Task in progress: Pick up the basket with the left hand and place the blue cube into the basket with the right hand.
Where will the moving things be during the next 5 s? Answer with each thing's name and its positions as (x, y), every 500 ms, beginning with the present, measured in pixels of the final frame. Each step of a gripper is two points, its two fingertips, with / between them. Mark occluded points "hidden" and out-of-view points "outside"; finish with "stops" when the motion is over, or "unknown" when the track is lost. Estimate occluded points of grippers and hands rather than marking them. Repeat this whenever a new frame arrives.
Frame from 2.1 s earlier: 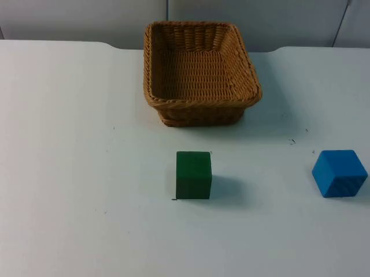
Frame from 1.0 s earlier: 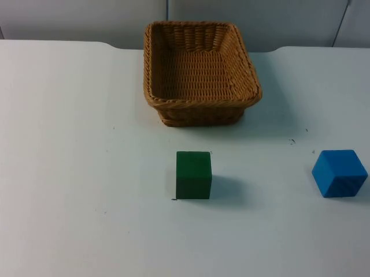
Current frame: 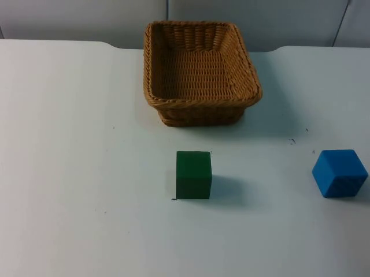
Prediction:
brown wicker basket: (201, 74) (201, 74) (201, 74) (201, 74) (201, 74) (201, 74) (200, 67) (198, 50) (196, 33) (179, 26) (131, 42)
robot's left gripper: outside outside (52, 26)/(96, 12) (106, 46)/(143, 32) (129, 81)/(163, 66) (144, 91)/(178, 77) (152, 96)/(184, 84) (165, 87)/(170, 85) (161, 64)/(165, 62) (129, 35)/(134, 32) (73, 64)/(78, 60)
robot's right gripper: outside outside outside (344, 112)/outside (345, 109)/outside (345, 109)/outside (345, 109)/outside (345, 109)/outside (345, 108)/outside (345, 110)/outside (343, 111)/outside

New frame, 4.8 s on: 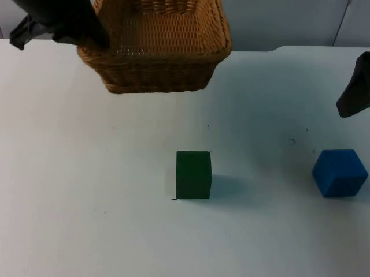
brown wicker basket: (156, 30) (94, 59) (91, 72) (89, 80) stops
blue cube: (339, 174) (339, 174) (339, 174) (339, 174) (339, 174) (335, 174) (333, 173) (339, 98) hidden hidden (126, 18)
robot's left gripper: (101, 47)/(107, 44) (32, 75)/(38, 72) (28, 92)/(34, 88) (28, 94)/(34, 90) stops
robot's right gripper: (345, 112)/outside (330, 112)/outside (337, 125)/outside (310, 157)/(361, 158) (300, 167)/(350, 170) (310, 166)/(341, 168) (311, 165)/(339, 167) (321, 96)/(349, 98) outside outside (96, 29)/(129, 26)

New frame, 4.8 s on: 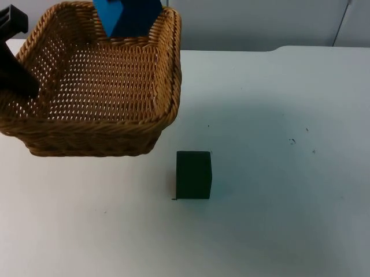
brown wicker basket: (91, 81) (91, 81) (90, 82) (90, 83) (91, 81) (82, 90) (78, 109) (77, 126) (74, 130) (74, 133) (75, 133)
blue cube: (127, 10) (125, 31) (122, 51) (119, 71) (114, 68) (103, 77) (99, 98) (96, 116) (92, 119) (90, 121) (90, 122)
robot's left gripper: (30, 95)/(36, 92) (32, 93)/(38, 90) (32, 93)/(38, 90) (31, 94)/(37, 91) (31, 94)/(37, 90) (27, 95)/(33, 92) (24, 118)/(30, 115) (23, 144)/(29, 142) (18, 147)/(24, 145) outside/(29, 148) outside/(21, 137)
robot's right gripper: outside (93, 42)/(125, 40) (93, 56)/(124, 53) (92, 64)/(123, 61) (83, 60)/(128, 55) outside outside outside outside outside outside

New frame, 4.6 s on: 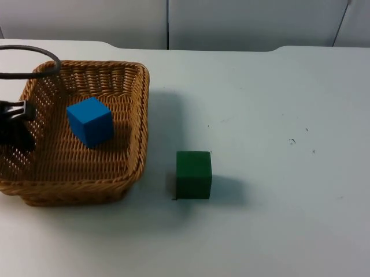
robot's left gripper: outside/(29, 148) outside/(19, 125) outside/(3, 28) outside outside outside outside outside outside outside outside

